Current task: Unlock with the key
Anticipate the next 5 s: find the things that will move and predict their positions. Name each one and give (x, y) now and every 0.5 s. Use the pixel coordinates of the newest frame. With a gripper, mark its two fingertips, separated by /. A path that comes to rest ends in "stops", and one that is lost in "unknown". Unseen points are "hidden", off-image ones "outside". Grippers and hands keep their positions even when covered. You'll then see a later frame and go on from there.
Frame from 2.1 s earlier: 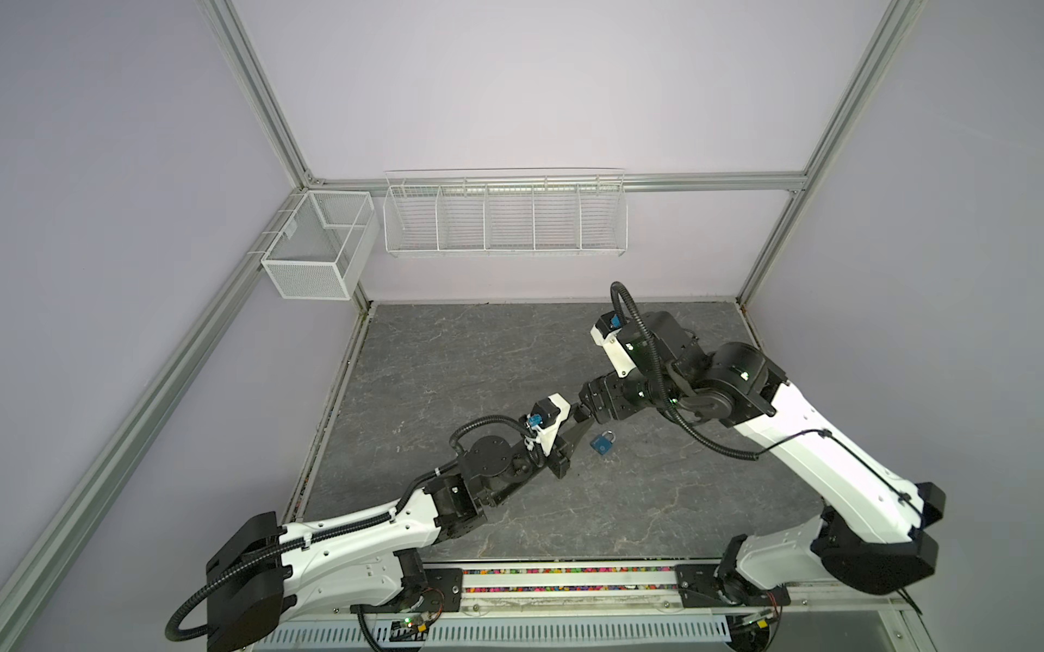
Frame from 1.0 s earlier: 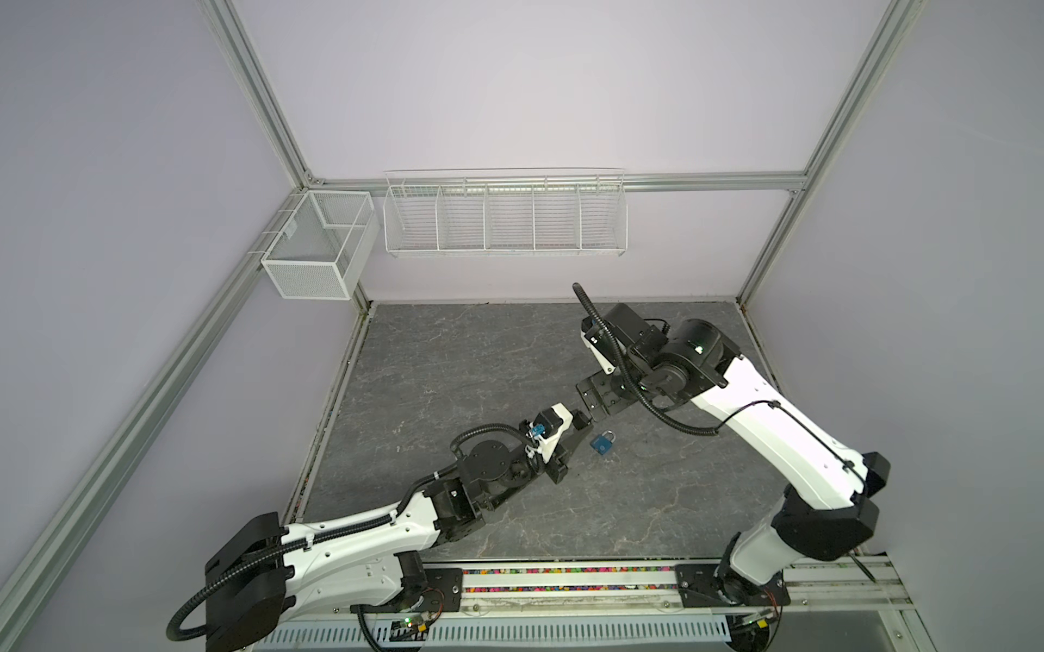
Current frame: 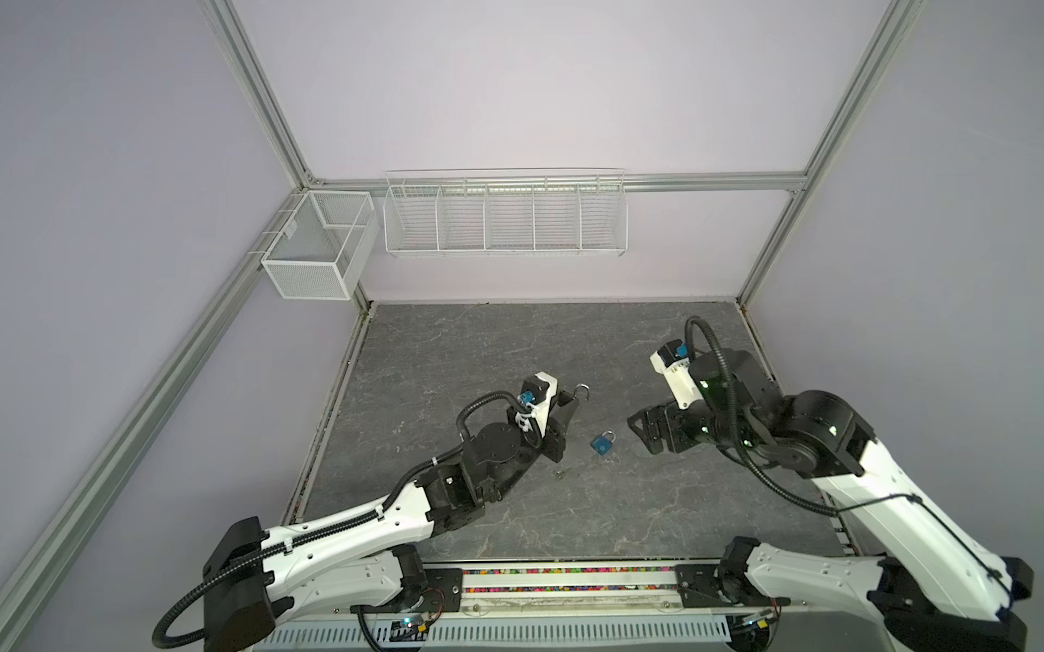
black padlock: (576, 396) (551, 373) hidden hidden hidden hidden (494, 398) stops
robot's left gripper: (562, 392)/(575, 400) (529, 377)/(542, 377) (495, 379)/(506, 376) (489, 390)/(500, 388) (487, 397)/(498, 394) (484, 404)/(501, 399) (481, 390)/(502, 382) (477, 385)/(498, 376) (471, 390)/(493, 381) stops
robot's right gripper: (629, 421)/(669, 405) (609, 429)/(646, 419) (571, 428)/(605, 423) (564, 429)/(600, 425) (561, 437)/(597, 434) (560, 440)/(596, 438) (555, 451)/(591, 459) (561, 459)/(584, 472) (557, 469)/(576, 480) (560, 483)/(579, 490) (582, 499)/(604, 503)

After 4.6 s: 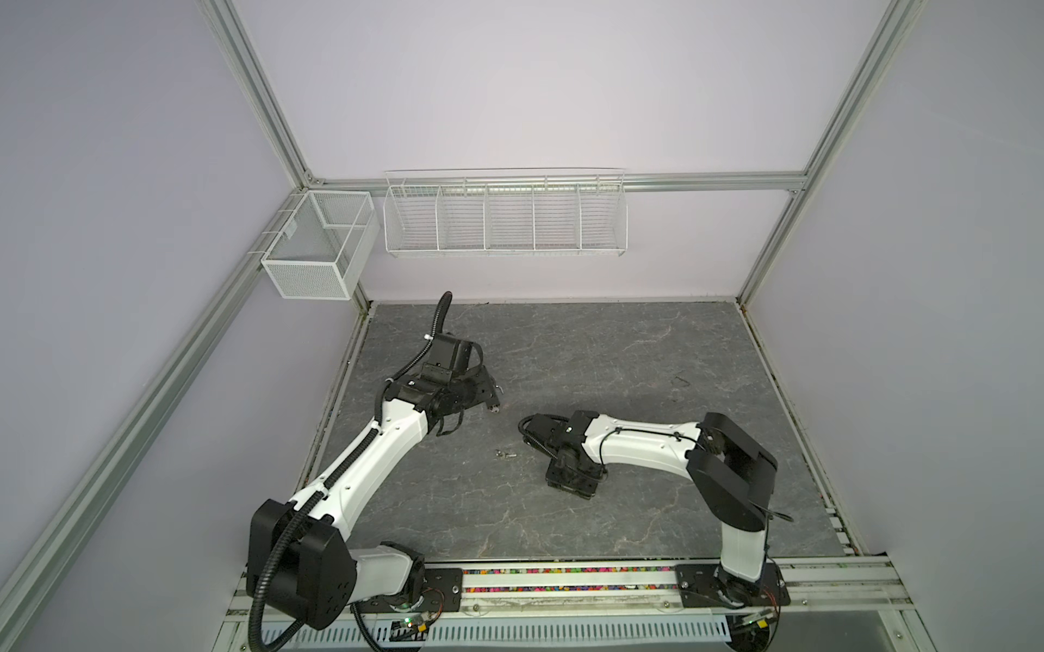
robot's left gripper: (472, 392)/(493, 383) (475, 396)/(496, 386) (478, 398)/(497, 387) (486, 400)/(506, 390) (496, 403)/(516, 394) (497, 403)/(517, 394) (500, 406)/(520, 397) stops
robot's right gripper: (562, 486)/(581, 493) (579, 499)/(601, 501) (576, 508)/(591, 511) (581, 504)/(592, 507) (583, 505)/(594, 508) (586, 505)/(593, 508) (588, 505)/(593, 506) (587, 502)/(595, 504) (594, 498)/(600, 499) stops

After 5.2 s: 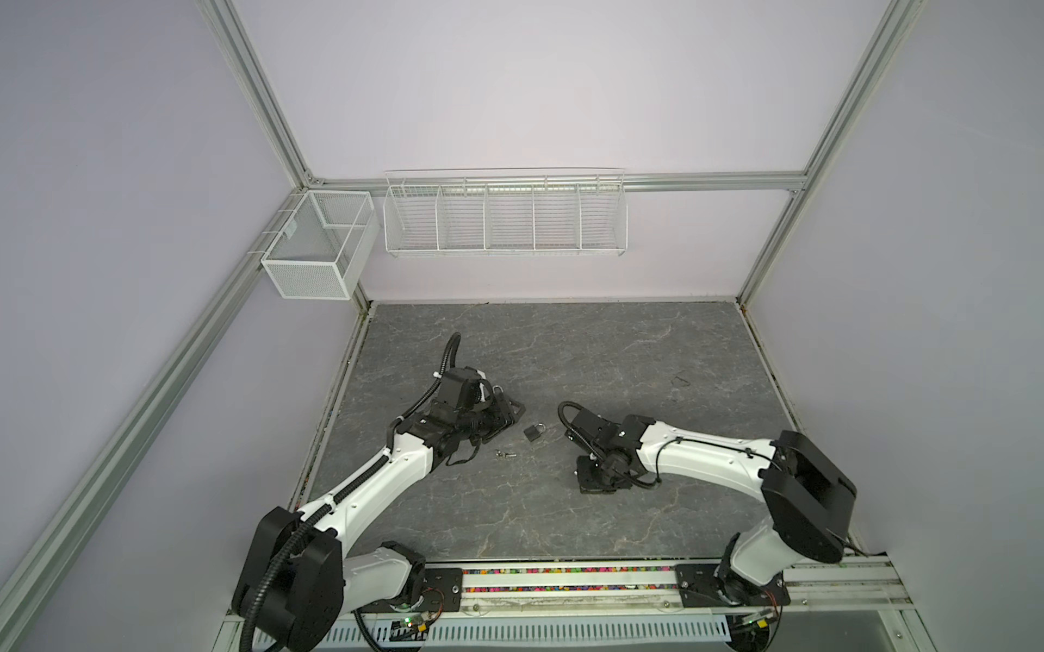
small silver key: (576, 473) (570, 439) (567, 418) (566, 411) (572, 402) (581, 388) (586, 380) (586, 378) (587, 377) (589, 377) (595, 379)
robot's left gripper: (507, 421)/(524, 409) (526, 414)/(540, 404) (560, 401)/(569, 399) (563, 399)/(566, 398) (563, 393)/(564, 393) (584, 368)/(585, 369) (588, 365)/(589, 366) stops
robot's right gripper: (591, 487)/(592, 487) (571, 451)/(573, 451) (566, 429)/(567, 429) (565, 423)/(566, 423) (567, 420)/(575, 422) (599, 389)/(611, 389) (593, 389)/(596, 385) (588, 385)/(589, 382) stops

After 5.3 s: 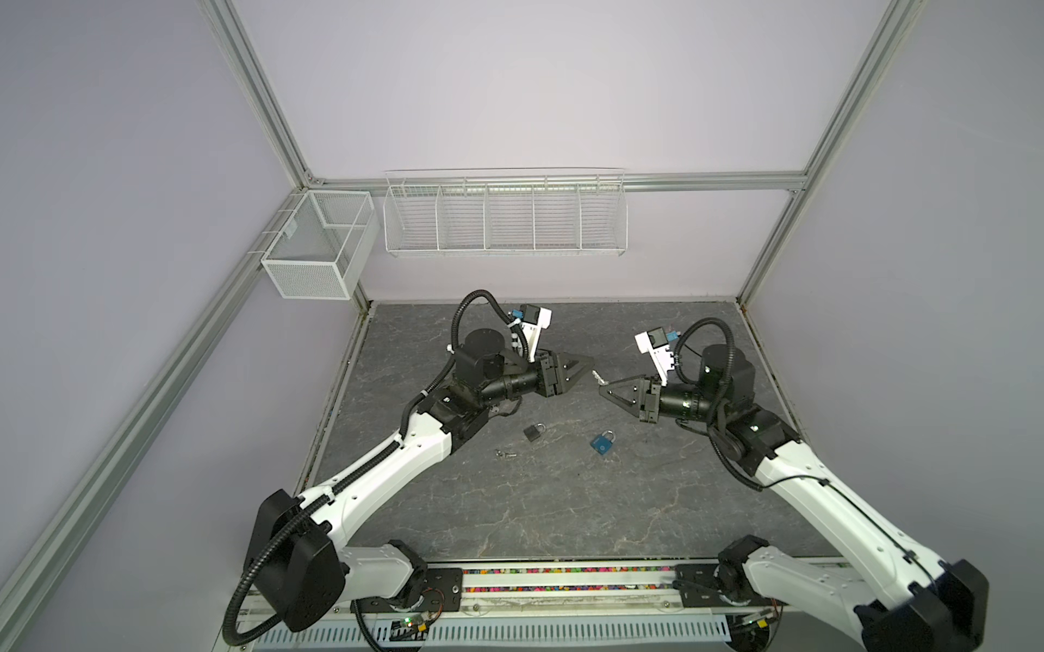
small silver key: (599, 380) hidden hidden (651, 452) (651, 452) (649, 452) (649, 452) (651, 450) (649, 442) (609, 430) (578, 416)
robot's left gripper: (577, 359)/(592, 362) (574, 388)/(595, 392) (594, 429)/(616, 439) (603, 428)/(627, 444) (599, 437)/(620, 453) (598, 441)/(617, 454) (603, 442)/(617, 451) (597, 441)/(611, 448) (578, 406)/(594, 405) (566, 398)/(578, 389) (558, 396)/(569, 386)
robot's right gripper: (599, 391)/(600, 390) (632, 422)/(633, 422) (643, 457)/(644, 458) (654, 461)/(656, 462) (654, 461)/(656, 461) (653, 462)/(655, 462) (652, 461)/(654, 461) (651, 460)/(653, 460) (656, 450)/(658, 450) (611, 433)/(613, 433) (578, 426)/(580, 427)

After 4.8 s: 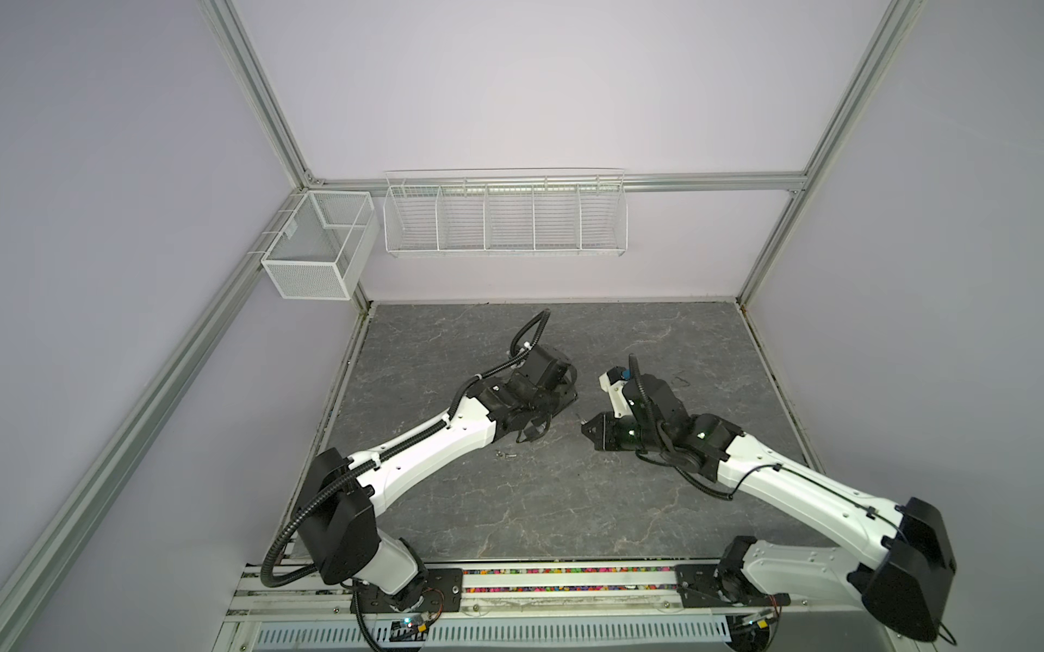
small silver key: (581, 421) (574, 409) (571, 407) (568, 405) (566, 403) (566, 400) (566, 398) (561, 392) (556, 385) (555, 377) (556, 374)
robot's left gripper: (560, 397)/(572, 388) (556, 396)/(568, 386) (555, 396)/(566, 386) (553, 396)/(565, 386) (554, 393)/(565, 383) (553, 391)/(564, 380) (555, 394)/(567, 383) (551, 388)/(562, 377) (547, 384)/(557, 373) (547, 372)/(556, 361) (548, 370)/(557, 360)
robot's right gripper: (582, 429)/(584, 429) (576, 419)/(577, 419) (571, 417)/(573, 417) (567, 414)/(569, 414) (569, 408)/(570, 409) (567, 405)/(569, 405) (568, 403)/(570, 403) (561, 395)/(562, 396) (556, 392)/(557, 393) (554, 382)/(555, 383) (557, 382)/(557, 383)

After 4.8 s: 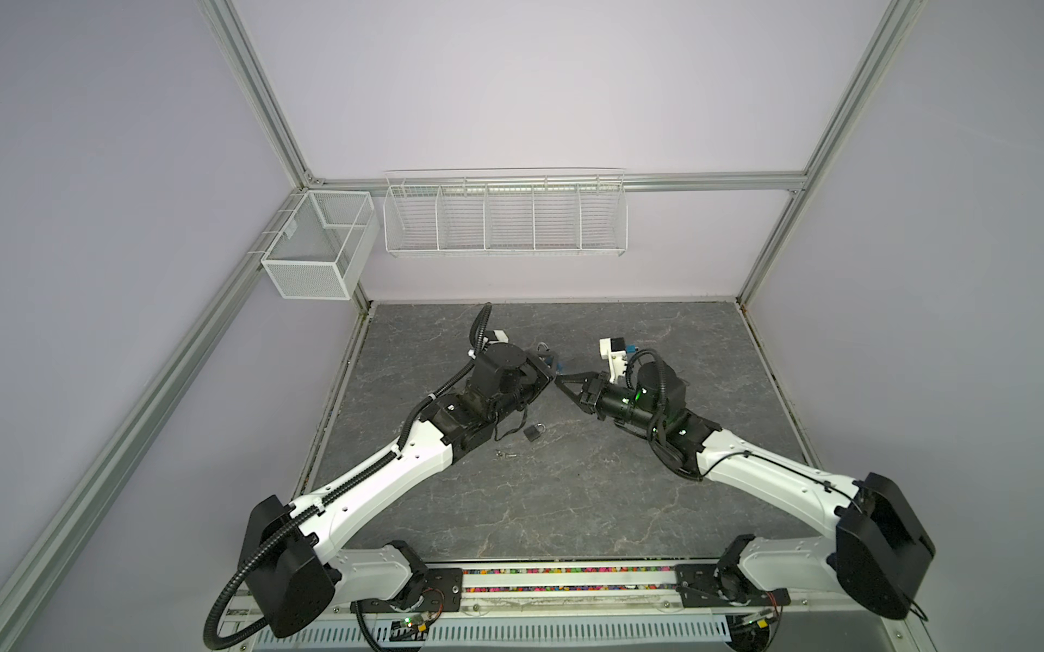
blue padlock: (548, 359) (551, 359) (540, 357) (556, 384) (569, 392) (575, 395) (576, 398) (576, 399) (576, 399) (578, 388) (584, 385)
robot's left gripper: (547, 369)/(556, 358) (549, 369)/(560, 359) (534, 366)/(547, 359) (542, 384)/(556, 388) (567, 393)/(580, 403) (570, 393)/(583, 404) (572, 395)/(585, 406) (573, 396)/(586, 408) (567, 394)/(580, 405) (565, 378)/(580, 382) (563, 393)/(577, 390)
robot's right gripper: (554, 380)/(555, 381) (559, 384)/(563, 385) (587, 384)/(619, 380) (602, 385)/(643, 377) (600, 388)/(637, 375) (580, 382)/(617, 368) (580, 378)/(616, 363) (589, 379)/(626, 363) (602, 394)/(637, 379) (625, 399)/(662, 391) (648, 422)/(685, 425)

